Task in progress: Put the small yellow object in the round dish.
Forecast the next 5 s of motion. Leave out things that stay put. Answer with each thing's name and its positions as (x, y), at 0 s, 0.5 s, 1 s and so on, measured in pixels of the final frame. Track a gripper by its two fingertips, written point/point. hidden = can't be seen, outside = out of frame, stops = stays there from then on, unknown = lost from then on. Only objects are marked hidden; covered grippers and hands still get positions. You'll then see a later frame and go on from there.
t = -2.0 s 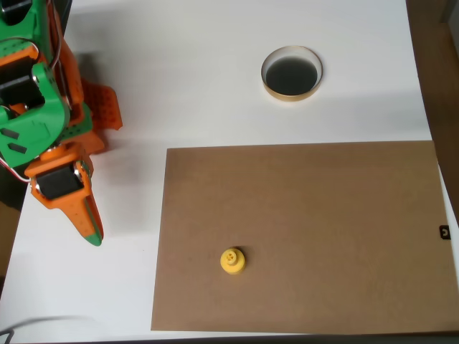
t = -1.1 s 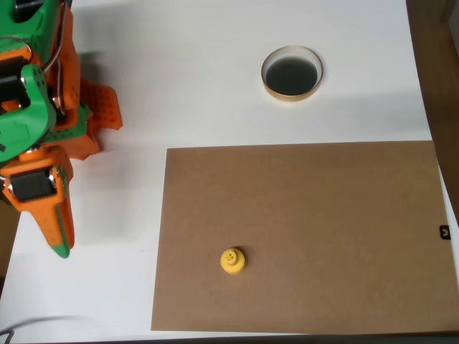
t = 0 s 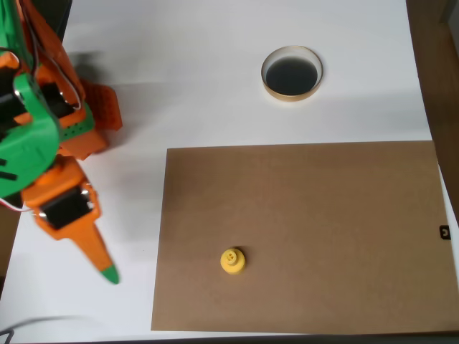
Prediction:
small yellow peg: (233, 261) (233, 261) (233, 261) (233, 261) (233, 261) (233, 261) (233, 261) hidden (233, 234) (254, 179) (265, 124)
gripper: (103, 261)/(111, 282) (147, 245)/(168, 265) (177, 256)/(202, 279) (203, 252)/(232, 275) (216, 252)/(245, 276) (222, 250)/(248, 272) (226, 253)/(250, 272) (223, 260)/(234, 270) (225, 238)/(239, 246) (247, 180)/(262, 182) (255, 124)/(270, 121)

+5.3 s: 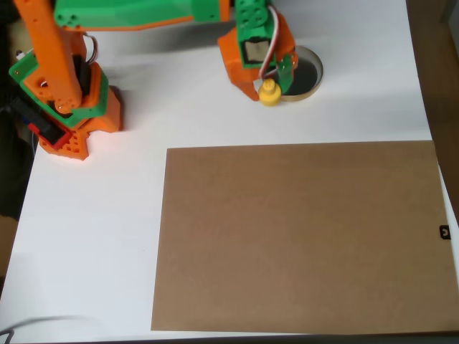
small yellow peg: (270, 92) (281, 71) (292, 59) (289, 69) (285, 78) stops
gripper: (260, 99)/(273, 94) (278, 67)/(290, 61) (282, 66)/(295, 61) (278, 76)/(291, 70) (274, 80)/(302, 68) (262, 99)/(295, 81) (216, 200)/(254, 201) (158, 238)/(180, 257) (122, 244)/(127, 269) (119, 242)/(120, 263) (114, 238)/(113, 239)

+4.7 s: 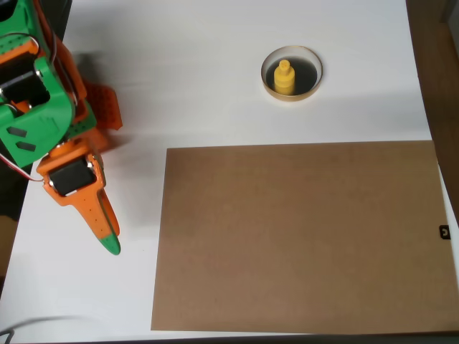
gripper: (118, 240)/(118, 254) (113, 239)/(113, 239) stops

